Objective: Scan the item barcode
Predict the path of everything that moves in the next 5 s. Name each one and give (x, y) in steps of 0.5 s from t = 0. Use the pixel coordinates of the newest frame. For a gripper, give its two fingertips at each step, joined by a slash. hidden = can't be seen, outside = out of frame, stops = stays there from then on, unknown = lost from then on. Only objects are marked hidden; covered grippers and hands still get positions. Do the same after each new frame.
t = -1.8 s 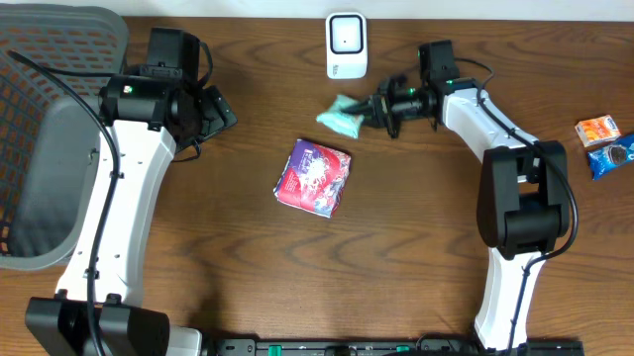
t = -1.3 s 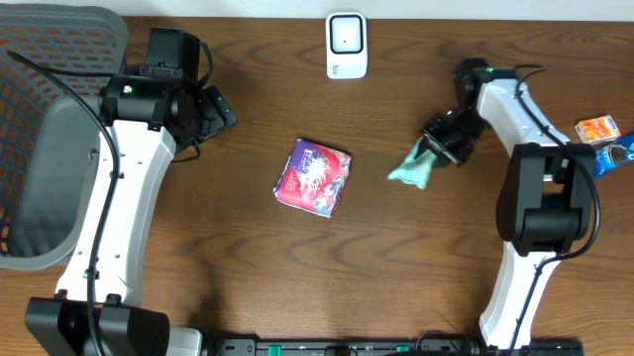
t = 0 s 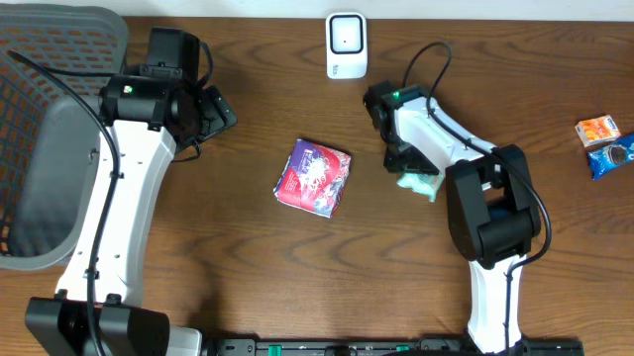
mint green wipes packet: (421, 182) (408, 176) (378, 160) (363, 140) (378, 137) (397, 144) (390, 150) (390, 150) (382, 125) (369, 85) (339, 26)
robot's right gripper: (412, 170)/(437, 171) (429, 176)/(429, 176) (365, 156)/(366, 156) (369, 140)/(369, 140) (390, 140)/(391, 140) (409, 127)/(410, 127) (389, 145)/(417, 142) (399, 122)/(426, 128) (388, 147)/(388, 147) (369, 79)/(369, 79) (344, 19)/(344, 19)

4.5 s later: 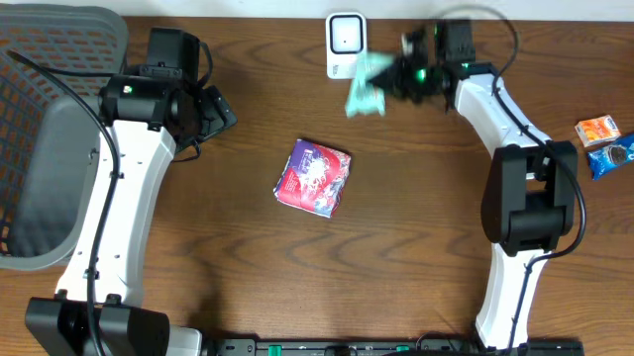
mint green wipes packet: (369, 85) (339, 26) (364, 34) (492, 87) (564, 134) (569, 137) stops
red and purple package: (313, 177) (313, 177) (313, 177) (313, 177) (313, 177) (313, 177) (313, 177) (313, 177) (338, 166) (364, 155) (372, 157)
robot's right gripper: (369, 79)/(369, 79) (344, 19)/(344, 19) (370, 33)/(370, 33) (525, 84)/(525, 84) (586, 116)/(604, 138) (519, 91)/(538, 106) (398, 120)/(426, 126) (328, 157)/(358, 147) (340, 168)/(340, 168) (385, 144)/(386, 144) (361, 157)/(395, 152)

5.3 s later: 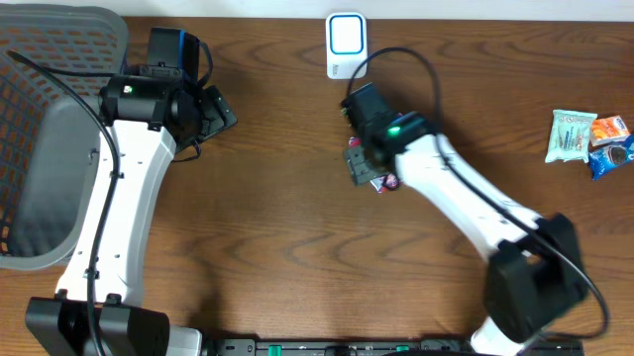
red and purple package: (376, 158) (396, 147) (391, 149) (379, 156) (376, 160) (385, 162) (393, 164) (415, 155) (434, 145) (403, 153) (385, 158)
robot's right gripper: (359, 169)/(390, 157) (384, 169)/(387, 167) (367, 143)/(370, 143) (357, 152)/(358, 153) (407, 158)/(417, 170) (417, 157)/(446, 171) (410, 162)/(433, 171) (427, 161)/(427, 161) (467, 132)/(467, 132) (375, 154)/(403, 149) (369, 108)/(416, 108)

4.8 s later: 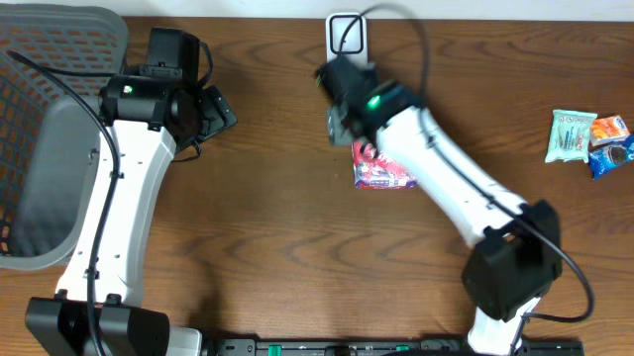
red and purple package: (385, 158) (385, 158) (385, 158) (371, 129) (356, 69) (344, 28) (432, 46) (573, 101) (573, 117) stops
robot's right gripper: (343, 125)/(384, 121) (403, 132)/(443, 137) (394, 159)/(411, 164) (383, 135)/(384, 135) (370, 53)/(372, 55) (356, 33)/(357, 35) (472, 42)/(473, 44) (592, 94)/(614, 110) (583, 89)/(624, 122) (547, 76)/(601, 105) (465, 154)/(520, 163)

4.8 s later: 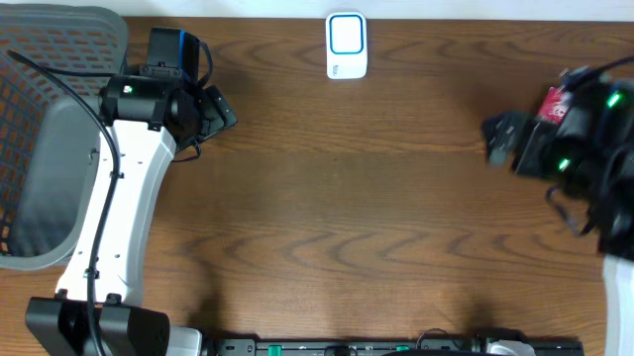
robot's right gripper: (484, 125)/(540, 137) (455, 170)/(506, 180) (454, 183)/(506, 193) (457, 187)/(511, 193) (439, 183)/(490, 172) (433, 212)/(485, 194) (448, 205)/(502, 197) (460, 202)/(515, 200) stops

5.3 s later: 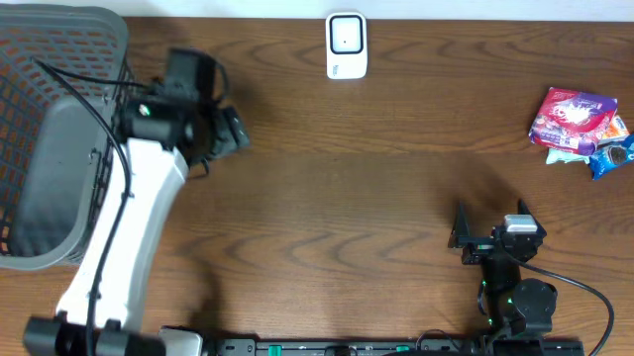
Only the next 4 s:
robot's left gripper: (185, 149)/(237, 137) (195, 191)/(246, 189) (192, 194)/(242, 197) (170, 190)/(222, 192) (176, 197)/(226, 197) (176, 202)/(226, 201) (175, 202)/(225, 202) (167, 201)/(220, 202) (168, 200)/(222, 203)

